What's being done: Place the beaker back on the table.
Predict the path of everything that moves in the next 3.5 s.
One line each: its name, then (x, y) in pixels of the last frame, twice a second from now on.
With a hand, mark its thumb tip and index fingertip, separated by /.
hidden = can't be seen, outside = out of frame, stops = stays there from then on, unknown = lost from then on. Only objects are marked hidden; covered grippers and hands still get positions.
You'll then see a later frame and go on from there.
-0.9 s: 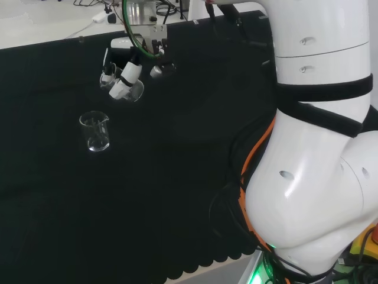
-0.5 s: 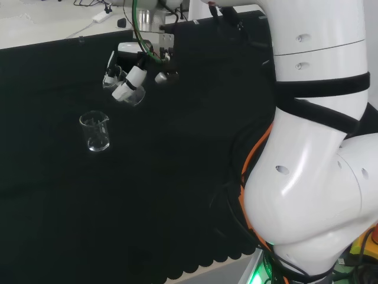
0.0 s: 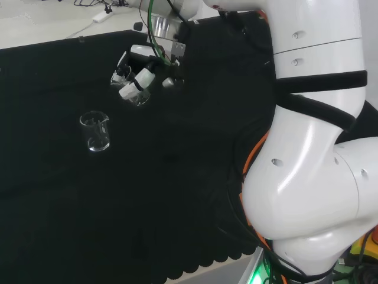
clear glass beaker: (130, 86) (135, 88) (133, 91) (132, 95) (133, 99) (134, 104) stops
white five-fingered robot hand: (122, 95)/(115, 80) (126, 96)/(120, 81) (126, 99)/(119, 84) (126, 101)/(119, 87) (127, 106)/(120, 92) (128, 112)/(121, 98) (129, 113)/(119, 95) (129, 111)/(111, 84)

